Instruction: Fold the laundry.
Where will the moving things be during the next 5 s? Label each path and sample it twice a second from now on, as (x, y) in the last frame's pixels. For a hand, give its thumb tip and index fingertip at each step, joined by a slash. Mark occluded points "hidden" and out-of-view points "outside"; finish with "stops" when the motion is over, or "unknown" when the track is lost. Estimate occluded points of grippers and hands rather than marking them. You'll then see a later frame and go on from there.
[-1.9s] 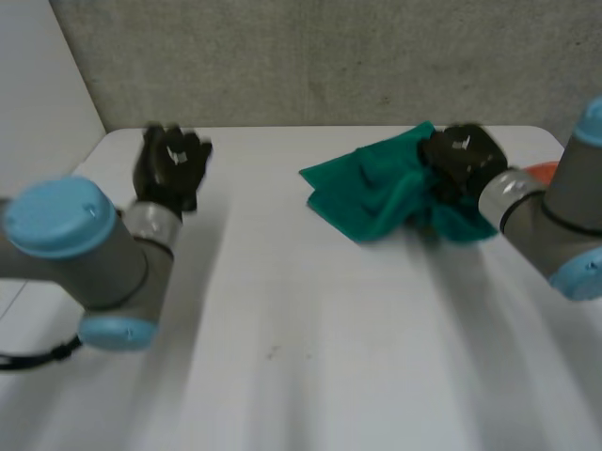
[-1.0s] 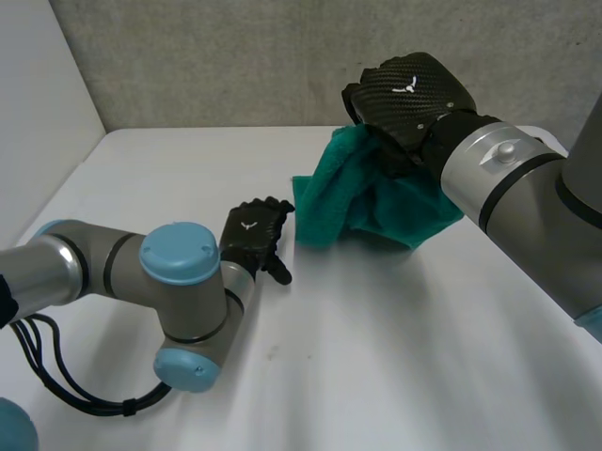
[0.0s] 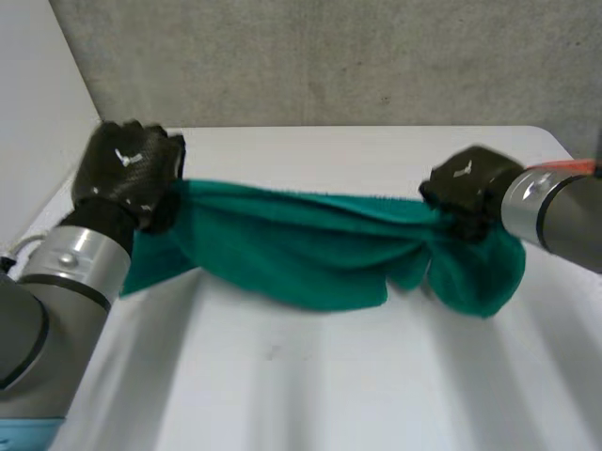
green towel: (325, 246) (315, 66) (328, 157) (341, 248) (343, 265) (339, 260) (333, 266) (332, 267) (332, 262) stops
left robot hand: (174, 209)/(181, 164) (177, 30)/(179, 5) (200, 154)/(206, 127) (224, 278)/(233, 250) (230, 301)/(240, 271) (223, 296)/(239, 259) (193, 267)/(236, 200) (213, 275)/(263, 234) (222, 262)/(258, 235) (229, 241)/(245, 225) (228, 237)/(245, 219)
right robot hand: (447, 229)/(424, 195) (463, 38)/(454, 9) (476, 152)/(448, 107) (489, 267)/(442, 205) (464, 305)/(414, 259) (458, 298)/(429, 273) (482, 321)/(447, 288) (480, 324)/(446, 291) (482, 325)/(450, 293) (484, 325)/(454, 294) (485, 327)/(455, 296)

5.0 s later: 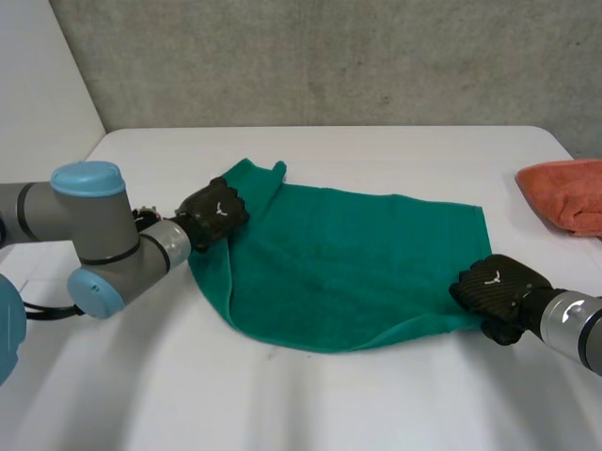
green towel: (333, 259) (328, 238) (323, 256) (324, 296) (328, 279) (333, 262) (344, 267) (347, 269) (349, 267) (348, 243) (328, 153)
left robot hand: (228, 237)/(245, 219) (169, 226)/(183, 205) (126, 264)/(139, 239) (123, 310)/(138, 278) (149, 255)/(160, 223) (175, 199)/(181, 167) (182, 228)/(189, 201) (189, 223)/(197, 199) (179, 216)/(188, 192) (132, 176)/(143, 146) (123, 65)/(130, 31)
right robot hand: (485, 327)/(455, 296) (502, 290)/(478, 258) (526, 300)/(499, 266) (541, 325)/(508, 283) (529, 268)/(504, 210) (517, 211)/(499, 138) (511, 259)/(483, 189) (489, 253)/(468, 209) (487, 240)/(469, 220) (516, 211)/(491, 181) (490, 101)/(470, 66)

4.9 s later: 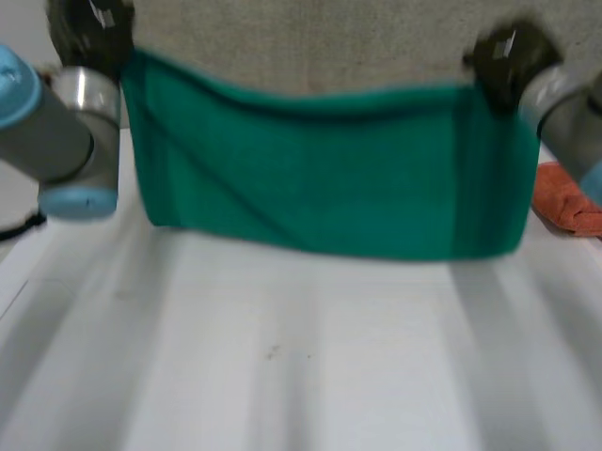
green towel: (331, 167) (315, 98) (310, 249) (331, 271) (331, 257) (332, 254) (332, 254) (362, 257) (340, 264) (302, 265) (294, 265)
left robot hand: (124, 58)/(132, 23) (119, 94)/(121, 61) (134, 303)/(145, 280) (152, 241)/(161, 217) (178, 210)/(186, 181) (176, 197)/(186, 158) (175, 262)/(192, 182) (172, 265)/(190, 183) (148, 254)/(161, 168) (171, 251)/(186, 165) (206, 251)/(224, 167)
right robot hand: (491, 101)/(470, 68) (487, 101)/(471, 61) (485, 297)/(452, 272) (489, 265)/(469, 241) (485, 223)/(467, 179) (505, 202)/(487, 129) (505, 298)/(488, 250) (563, 267)/(551, 237) (374, 262)/(352, 234) (299, 283)/(279, 254) (371, 296)/(351, 260)

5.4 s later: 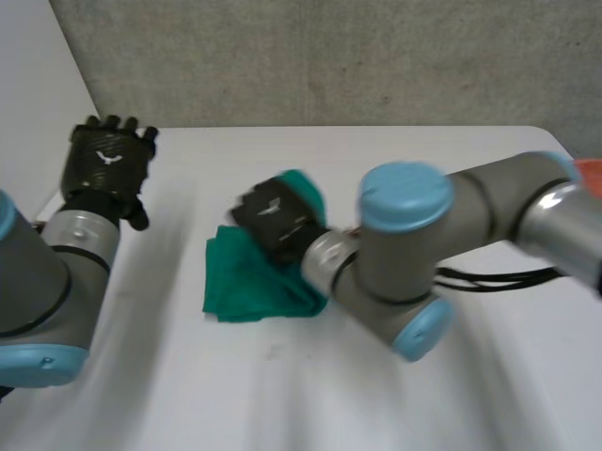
green towel: (267, 258) (250, 271) (250, 272) (250, 272) (250, 272) (250, 271) (251, 266) (368, 210) (534, 176) (564, 183) (578, 191)
left robot hand: (140, 224)/(151, 132) (187, 242)/(197, 155) (201, 292)/(211, 213) (190, 286)/(210, 205) (207, 216)/(232, 112) (222, 207)/(255, 100) (222, 205)/(254, 98) (243, 186)/(277, 70) (272, 190)/(306, 74) (272, 201)/(305, 93) (274, 206)/(308, 99)
right robot hand: (268, 256)/(236, 219) (268, 254)/(236, 175) (290, 282)/(263, 214) (317, 268)/(288, 198) (323, 294)/(288, 223) (312, 311)/(275, 255) (303, 289)/(270, 247) (404, 204)/(378, 168) (567, 148)/(540, 113) outside outside

